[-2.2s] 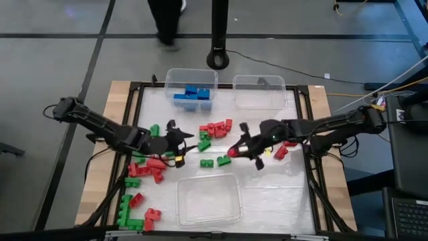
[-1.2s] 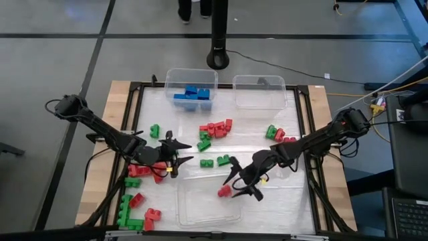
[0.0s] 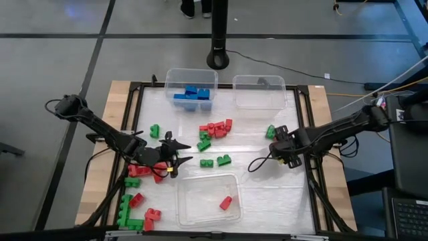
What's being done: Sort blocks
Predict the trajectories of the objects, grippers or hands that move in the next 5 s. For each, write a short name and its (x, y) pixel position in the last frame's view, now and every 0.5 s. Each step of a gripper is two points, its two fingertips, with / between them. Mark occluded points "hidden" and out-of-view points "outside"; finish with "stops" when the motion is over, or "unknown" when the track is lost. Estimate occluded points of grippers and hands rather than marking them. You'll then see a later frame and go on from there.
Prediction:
red block: hidden hidden hidden hidden (238, 158) (220, 177) (218, 186) (217, 194) (217, 199) stops
robot's right gripper: (283, 154)/(278, 142) (284, 158)/(278, 147) (283, 155)/(279, 150) (270, 154)/(266, 147) (235, 157)/(232, 149) (219, 194)/(214, 187) (221, 199)/(212, 187) (252, 163)/(246, 149) (280, 140)/(278, 127) (285, 136)/(286, 124) (282, 132)/(283, 118)

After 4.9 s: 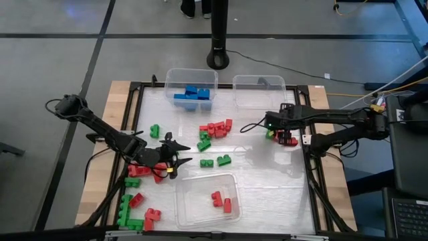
red block: (279, 135) (279, 135) (279, 135) (279, 135) hidden hidden hidden hidden (226, 171) (222, 188) (223, 195)
robot's right gripper: (281, 131)/(282, 119) (280, 137)/(285, 122) (276, 141)/(281, 127) (273, 141)/(279, 127) (274, 141)/(279, 128) (277, 140)/(280, 130) (265, 138)/(267, 126) (237, 153)/(236, 138) (224, 186)/(218, 170) (223, 193)/(216, 176) (229, 189)/(221, 173)

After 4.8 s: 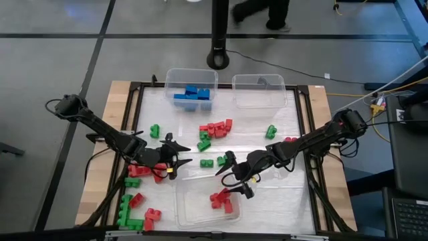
red block: (291, 142) (291, 142) (291, 142) (291, 142) hidden hidden hidden hidden (229, 165) (214, 185) (203, 191)
robot's right gripper: (223, 193)/(216, 176) (249, 157)/(247, 141) (283, 142)/(283, 128) (289, 144)/(289, 130) (289, 144)/(289, 131) (288, 139)/(288, 136) (283, 135)/(283, 135) (258, 139)/(258, 139) (225, 163)/(224, 163) (211, 187)/(210, 186) (214, 191)/(208, 179)

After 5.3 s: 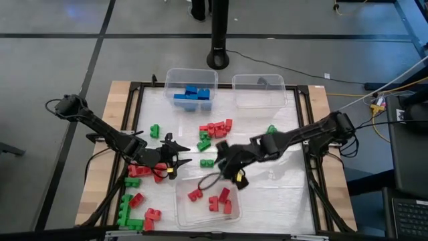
red block: (228, 125) hidden (228, 125) (228, 125) (228, 125) (228, 128) (226, 137) (220, 177) (212, 192) (205, 198) (205, 199)
robot's right gripper: (220, 178)/(213, 164) (235, 137)/(230, 126) (236, 131)/(229, 123) (233, 128)/(227, 120) (234, 128)/(229, 122) (236, 128)/(233, 123) (229, 138)/(226, 133) (219, 183)/(214, 177) (218, 193)/(212, 185) (227, 180)/(217, 166) (233, 140)/(225, 126)

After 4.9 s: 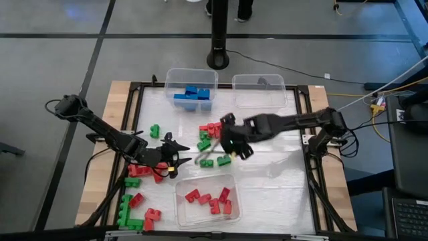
red block: (205, 199) (205, 199) (205, 199) (205, 199) (205, 199) (205, 199) (205, 199) (205, 199) (205, 199) (203, 202) (200, 207)
red block: (219, 126) (219, 126) hidden hidden hidden hidden hidden hidden hidden (211, 189) (207, 196)
red block: (221, 133) (221, 133) hidden hidden hidden (206, 155) stops
red block: (211, 130) (211, 130) (211, 130) (211, 130) (211, 129) (213, 122) stops
robot's right gripper: (231, 146)/(223, 131) (230, 138)/(227, 124) (223, 141)/(218, 127) (223, 142)/(218, 129) (221, 140)/(218, 131) (221, 139)/(220, 134) (224, 134)/(222, 128) (222, 165)/(219, 158) (222, 193)/(217, 186) (216, 191)/(211, 179) (225, 165)/(221, 150)

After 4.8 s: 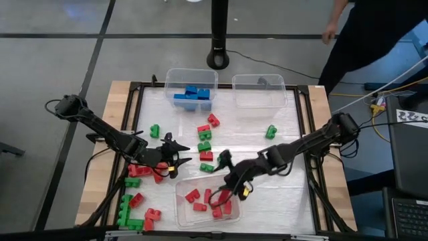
red block: (213, 120) (213, 120) (213, 120) (213, 120) (213, 120) (213, 120) (213, 120) (213, 119) (212, 118) (211, 124) (213, 150)
robot's right gripper: (218, 186)/(212, 171) (235, 144)/(232, 129) (232, 132)/(231, 118) (225, 130)/(224, 117) (215, 129)/(217, 117) (212, 123)/(216, 111) (211, 125)/(215, 114) (213, 122)/(216, 114) (213, 120)/(215, 114) (212, 122)/(213, 114) (217, 167)/(213, 158)

